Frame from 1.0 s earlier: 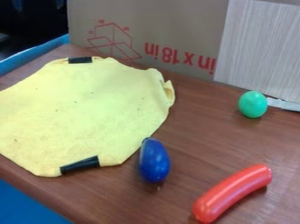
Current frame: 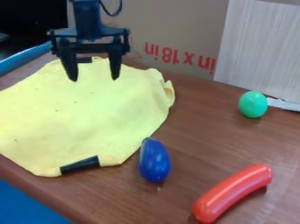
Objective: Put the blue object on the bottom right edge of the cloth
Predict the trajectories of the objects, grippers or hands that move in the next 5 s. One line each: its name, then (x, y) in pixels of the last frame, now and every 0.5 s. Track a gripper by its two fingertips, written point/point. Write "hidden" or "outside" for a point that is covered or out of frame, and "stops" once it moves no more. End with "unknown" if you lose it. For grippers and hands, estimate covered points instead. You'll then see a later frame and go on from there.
blue toy eggplant: (154, 160) (154, 160) (154, 160) (151, 161) (142, 154) (126, 128) (82, 87) (28, 77) (44, 103) (67, 123) (75, 137)
black robot gripper: (74, 80)/(115, 79) (104, 114)/(146, 110) (120, 143)/(164, 137) (125, 164)/(169, 158) (121, 169)/(164, 163) (107, 143)/(148, 135) (63, 102)/(104, 93) (10, 90)/(50, 86) (25, 115)/(64, 113) (47, 133)/(86, 132) (54, 144)/(93, 144)

